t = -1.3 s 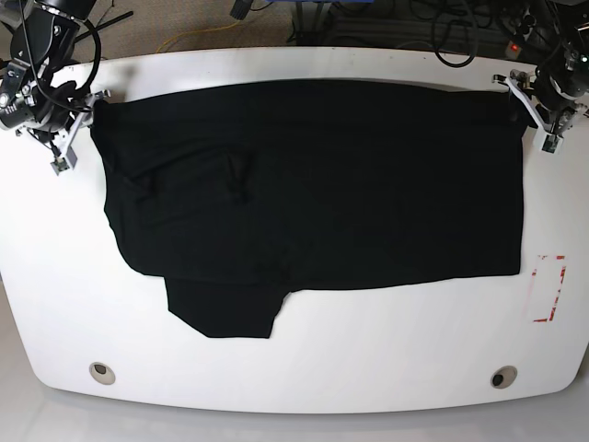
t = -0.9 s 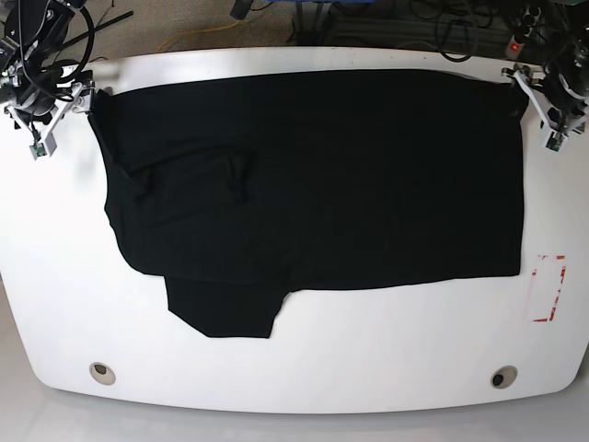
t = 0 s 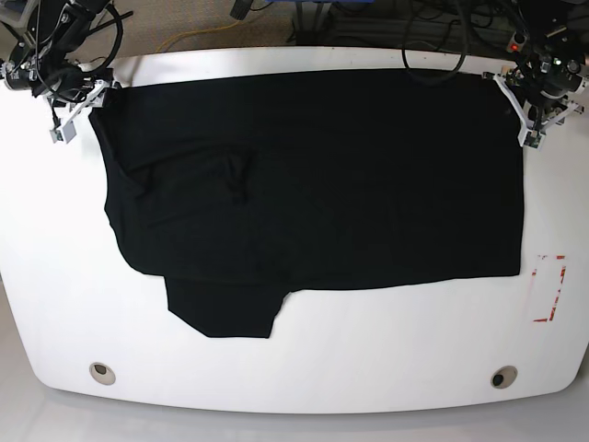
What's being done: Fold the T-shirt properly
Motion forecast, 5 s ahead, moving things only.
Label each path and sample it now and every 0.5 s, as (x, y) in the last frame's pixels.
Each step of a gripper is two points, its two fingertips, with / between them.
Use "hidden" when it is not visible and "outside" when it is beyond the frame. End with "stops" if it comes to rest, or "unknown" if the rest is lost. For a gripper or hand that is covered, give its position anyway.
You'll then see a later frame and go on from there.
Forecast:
black T-shirt with sun print: (308, 187) (308, 179) (308, 172) (308, 164) stops
robot's left gripper: (528, 119)/(507, 112) (533, 94)/(514, 86) (539, 98)/(520, 89) (559, 155)/(529, 144) (574, 160)/(544, 149) (580, 182)/(550, 172) (553, 246)/(522, 235) (539, 249)/(507, 236) (548, 235)/(518, 226) (542, 252)/(514, 251) (530, 261)/(498, 268)
robot's right gripper: (117, 103)/(97, 101) (108, 89)/(101, 89) (113, 71)/(82, 73) (99, 129)/(58, 132) (103, 169)/(62, 174) (111, 182)/(74, 181) (134, 242)/(98, 239) (166, 272)/(134, 265) (191, 271)/(160, 266) (194, 266)/(187, 265) (197, 265)/(196, 265)

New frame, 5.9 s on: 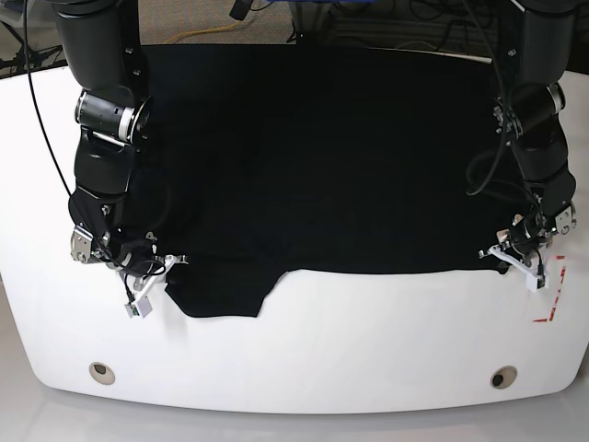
black T-shirt with sun print: (313, 164) (310, 163) (306, 162) (309, 143) (311, 124) (314, 109) (315, 104) (315, 103) (315, 103) (314, 116) (308, 182)
robot's left gripper: (503, 267)/(503, 267) (499, 285)/(498, 285) (500, 261)/(499, 261) (501, 227)/(500, 226) (507, 204)/(506, 203) (521, 174)/(519, 174) (536, 153)/(516, 143) (538, 171)/(510, 157) (513, 153)/(498, 145) (508, 144)/(494, 138) (491, 186)/(477, 182)
robot's right gripper: (181, 279)/(180, 279) (160, 298)/(159, 298) (137, 289)/(136, 289) (138, 235)/(137, 236) (133, 166)/(131, 166) (146, 119)/(145, 120) (158, 91)/(137, 100) (147, 104)/(109, 116) (176, 112)/(160, 117) (174, 121)/(163, 123) (159, 193)/(149, 193)

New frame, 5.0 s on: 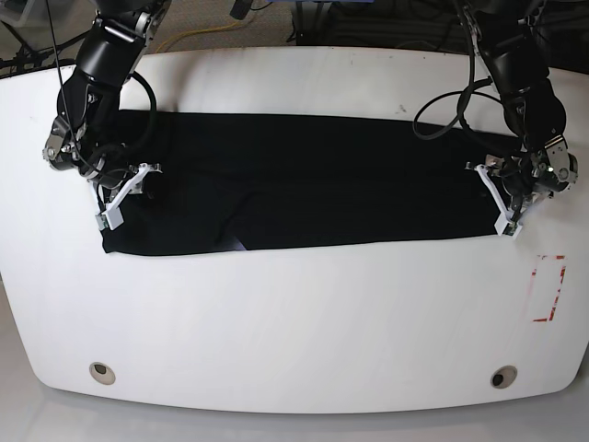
black T-shirt with sun print: (308, 182) (308, 184) (308, 184) (308, 184) (308, 181) (305, 175) (303, 168) (300, 162) (301, 162) (303, 164) (306, 166)
robot's left gripper: (491, 186)/(477, 182) (492, 195)/(478, 190) (492, 193)/(478, 188) (492, 191)/(478, 187) (493, 191)/(479, 187) (493, 190)/(479, 186) (492, 190)/(478, 185) (492, 190)/(478, 185) (497, 193)/(483, 188) (512, 212)/(483, 205) (533, 182)/(504, 183)
robot's right gripper: (159, 193)/(149, 193) (143, 209)/(112, 213) (156, 182)/(125, 186) (161, 180)/(151, 181) (145, 185)/(141, 185) (142, 176)/(138, 177) (129, 156)/(127, 157) (149, 112)/(135, 115) (134, 119)/(100, 122) (168, 132)/(147, 132) (173, 141)/(152, 142)

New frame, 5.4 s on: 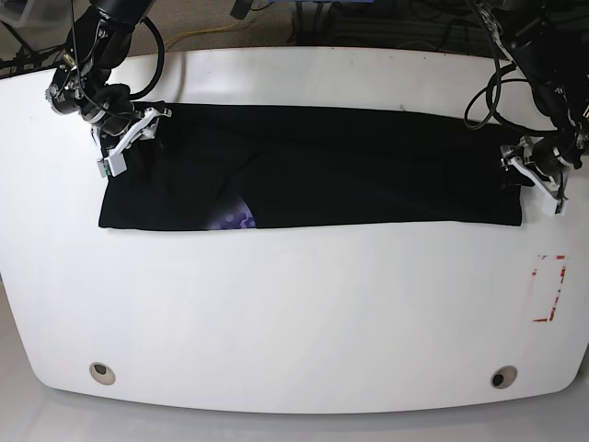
black T-shirt with sun print: (308, 168) (308, 167) (288, 170) (265, 171) (261, 171) (261, 171) (261, 170) (262, 170) (264, 168) (237, 177) (248, 191)
robot's left gripper: (521, 182)/(495, 184) (501, 180)/(498, 180) (459, 199)/(455, 198) (353, 196)/(350, 194) (334, 202)/(311, 189) (343, 225)/(317, 206) (396, 187)/(392, 186) (400, 180)/(396, 178) (401, 180)/(397, 179) (370, 188)/(366, 187) (330, 191)/(326, 190)
robot's right gripper: (173, 141)/(152, 142) (173, 141)/(152, 142) (173, 143)/(152, 144) (173, 148)/(152, 149) (173, 148)/(152, 149) (172, 149)/(150, 151) (130, 181)/(95, 175) (125, 180)/(100, 169) (153, 173)/(146, 171) (129, 183)/(125, 184) (198, 201)/(195, 203)

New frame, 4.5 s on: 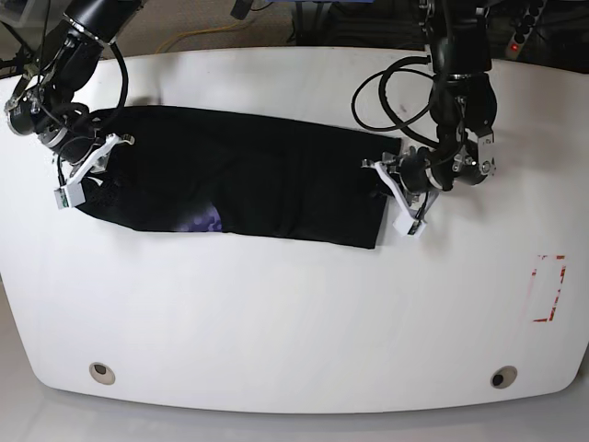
black T-shirt with sun print: (237, 177) (248, 191) (266, 190) (269, 190) stops
robot's left gripper: (370, 188)/(366, 187) (330, 191)/(326, 190) (323, 189)/(319, 188) (329, 195)/(310, 189) (437, 217)/(415, 211) (488, 216)/(466, 209) (476, 214)/(454, 207) (462, 212)/(440, 203) (369, 224)/(348, 203) (306, 179)/(288, 155) (326, 159)/(309, 139)
robot's right gripper: (129, 183)/(125, 184) (198, 201)/(195, 203) (268, 211)/(264, 213) (298, 208)/(267, 223) (278, 194)/(242, 218) (237, 188)/(200, 208) (277, 173)/(255, 187) (359, 162)/(335, 187) (264, 198)/(231, 218) (204, 256)/(189, 259) (221, 241)/(205, 247)

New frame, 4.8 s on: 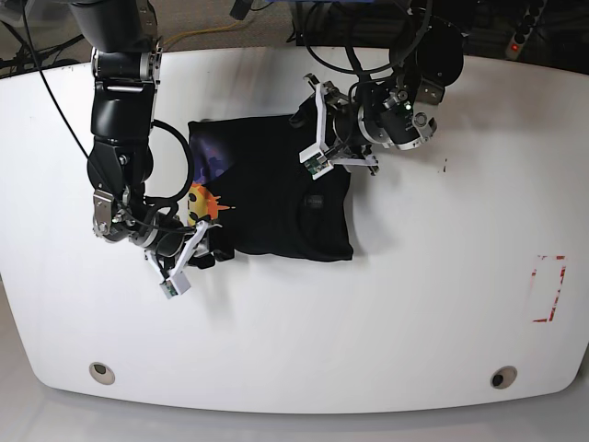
black T-shirt with sun print: (271, 187) (276, 192) (313, 192) (339, 200) (343, 202) (441, 203) (554, 193) (583, 156) stops
robot's left gripper: (311, 152)/(294, 130) (348, 198)/(330, 179) (403, 244)/(385, 226) (384, 250)/(359, 225) (365, 210)/(328, 190) (480, 216)/(443, 211) (584, 181)/(551, 178) outside/(583, 155) (569, 218)/(531, 212) (503, 200)/(466, 194) (469, 110)/(430, 104)
robot's right gripper: (228, 254)/(211, 259) (203, 219)/(187, 227) (253, 163)/(237, 176) (299, 168)/(284, 182) (228, 193)/(211, 204) (220, 192)/(203, 203) (222, 188)/(205, 199) (215, 190)/(197, 203) (201, 216)/(181, 228) (173, 187)/(153, 193) (161, 111)/(142, 116)

